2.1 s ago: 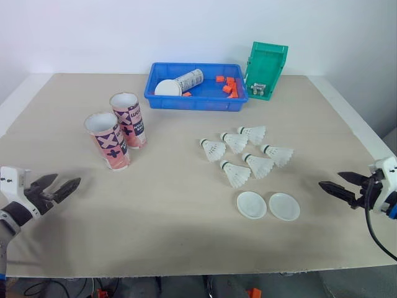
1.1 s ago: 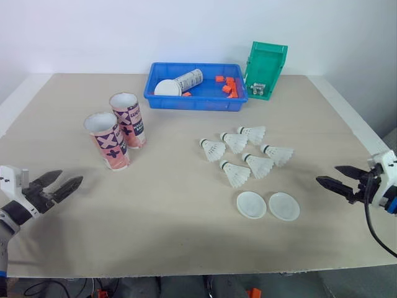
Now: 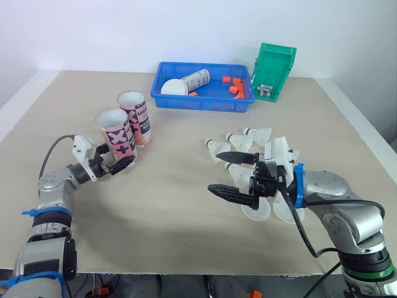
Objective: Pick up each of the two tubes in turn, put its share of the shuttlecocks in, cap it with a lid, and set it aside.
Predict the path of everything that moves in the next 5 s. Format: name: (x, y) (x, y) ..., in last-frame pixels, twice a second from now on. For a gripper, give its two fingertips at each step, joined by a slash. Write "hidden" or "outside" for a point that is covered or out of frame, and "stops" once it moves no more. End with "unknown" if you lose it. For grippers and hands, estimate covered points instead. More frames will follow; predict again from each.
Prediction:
pink shuttlecock tube: (118, 137) (118, 137) (116, 141) (115, 145) (119, 159) (123, 173) (122, 189) (123, 190) (125, 189) (126, 187) (127, 186)
white shuttlecock: (239, 174) (239, 174) (239, 174) (239, 174) (239, 174) (239, 174) (238, 174) (232, 171) (205, 158) (178, 145) (156, 159)
left gripper: (117, 143)/(135, 156) (120, 141)/(138, 153) (119, 144)/(138, 156) (118, 148)/(138, 160) (121, 162)/(134, 179) (122, 177)/(128, 198) (115, 192)/(120, 214) (116, 193)/(119, 215) (118, 192)/(121, 214) (119, 191)/(123, 213) (121, 190)/(125, 212)
right gripper: (215, 156)/(208, 188) (218, 159)/(209, 189) (224, 158)/(214, 187) (231, 155)/(220, 184) (239, 172)/(228, 200) (246, 184)/(233, 209) (244, 176)/(224, 191) (233, 174)/(221, 181) (210, 162)/(202, 169) (186, 150)/(184, 158) (186, 140)/(185, 156)

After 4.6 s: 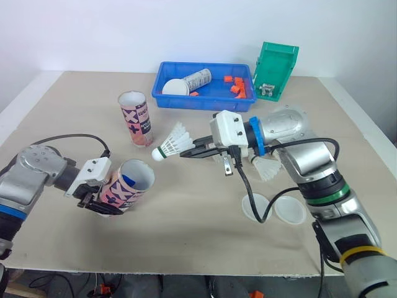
white shuttlecock: (173, 143) (152, 163) (131, 183) (127, 188) (125, 188) (125, 188) (126, 188) (127, 188) hidden hidden hidden
white shuttlecock: (220, 150) (220, 150) (221, 150) (221, 150) (220, 150) (209, 151) (190, 153) (172, 155) (141, 170) (133, 181) (137, 181)
left gripper: (120, 191)/(123, 213) (121, 190)/(125, 212) (123, 189)/(127, 211) (123, 189)/(128, 211) (122, 189)/(127, 211) (122, 189)/(127, 212) (123, 189)/(128, 211) (124, 189)/(129, 211) (124, 189)/(129, 211) (125, 190)/(130, 212) (129, 189)/(133, 211)
right gripper: (182, 148)/(180, 155) (188, 138)/(186, 156) (194, 128)/(192, 157) (217, 146)/(203, 166) (220, 156)/(204, 164) (208, 155)/(196, 162) (195, 156)/(188, 164) (182, 156)/(179, 166) (165, 158)/(170, 176) (219, 143)/(216, 170) (280, 181)/(267, 198)

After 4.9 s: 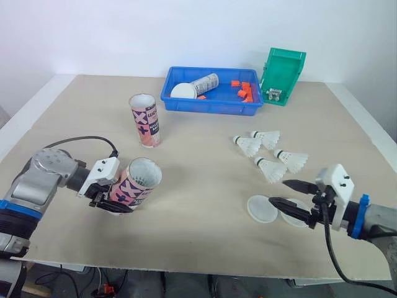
white shuttlecock: (270, 169) (257, 165) (244, 160) (229, 156) (182, 163) (146, 171) (139, 178) (136, 178) hidden (136, 175) (137, 174)
right gripper: (282, 182)/(269, 199) (268, 175)/(257, 189) (254, 168)/(245, 178) (238, 162)/(231, 169) (192, 161)/(194, 173) (156, 159)/(162, 171) (143, 163)/(145, 167) (129, 179)/(133, 183) (140, 165)/(143, 170) (149, 157)/(151, 162) (133, 172)/(136, 176)

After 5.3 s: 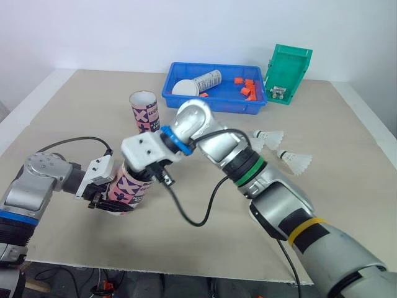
pink shuttlecock tube: (131, 184) (138, 181) (166, 179) (187, 177) (185, 177) (184, 177) (183, 177) (181, 178) stops
white shuttlecock: hidden (141, 172) (167, 171) (187, 170) (185, 171) (184, 170) (183, 170) (181, 171) (179, 171) (176, 172) hidden
round white plastic lid: (264, 212) (264, 212) (263, 210) (262, 207) (255, 198) (230, 167) (211, 156) (195, 151) (186, 153) (177, 154) (179, 160)
left gripper: (128, 187)/(134, 209) (135, 184)/(141, 206) (169, 182)/(174, 202) (196, 180)/(201, 198) (194, 179)/(199, 197) (193, 178)/(198, 196) (191, 179)/(196, 197) (189, 180)/(193, 199) (187, 181)/(191, 199) stops
right gripper: (128, 176)/(131, 180) (179, 143)/(181, 148) (219, 162)/(224, 176) (252, 179)/(258, 199) (250, 182)/(252, 190) (224, 150)/(225, 155) (202, 141)/(204, 146) (181, 139)/(184, 143) (173, 139)/(175, 143) (165, 139)/(167, 143) (167, 145)/(170, 149)

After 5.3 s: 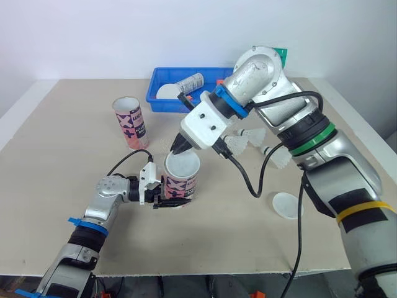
pink shuttlecock tube: (181, 178) (178, 178) (177, 178) (176, 179) (175, 179) (174, 179) (174, 179) (172, 178) (165, 176) (165, 174) (173, 172)
round white plastic lid: (182, 163) (179, 163) (178, 163) (177, 164) (175, 164) (174, 165) (172, 166) (171, 165) (160, 163) (158, 161) (171, 159)
left gripper: (187, 181)/(191, 201) (185, 181)/(190, 199) (185, 181)/(190, 199) (185, 181)/(189, 200) (178, 181)/(182, 202) (166, 182)/(170, 206) (155, 182)/(159, 210) (131, 174)/(139, 206) (127, 178)/(136, 210) (128, 173)/(138, 206) (133, 169)/(142, 201)
right gripper: (171, 150)/(174, 154) (155, 145)/(173, 163) (172, 160)/(175, 164) (170, 147)/(174, 155) (177, 150)/(180, 163) (191, 162)/(193, 184) (205, 174)/(205, 204) (184, 169)/(184, 197) (175, 169)/(174, 197) (176, 170)/(175, 197) (182, 166)/(181, 193)

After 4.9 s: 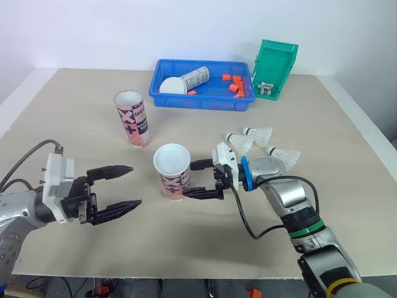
pink shuttlecock tube: (174, 172) (169, 173) (168, 172) (173, 171) (173, 172) (172, 173) (279, 102) (365, 127) (368, 136) (368, 141) (360, 134)
round white plastic lid: (172, 159) (166, 159) (165, 158) (173, 156) (174, 156) (172, 157) (290, 80) (382, 105) (387, 116) (389, 123) (377, 119)
left gripper: (133, 169)/(142, 201) (133, 168)/(141, 200) (133, 167)/(141, 199) (134, 166)/(141, 200) (134, 166)/(141, 199) (134, 165)/(141, 198) (171, 142)/(181, 170) (207, 136)/(217, 163) (207, 136)/(217, 163) (199, 140)/(210, 164) (156, 155)/(172, 166)
right gripper: (184, 166)/(182, 193) (178, 166)/(176, 193) (178, 167)/(176, 193) (181, 165)/(177, 192) (178, 166)/(171, 189) (174, 168)/(164, 186) (276, 101)/(265, 114) (363, 121)/(350, 130) (361, 138)/(343, 149) (350, 151)/(329, 164) (301, 147)/(283, 164)

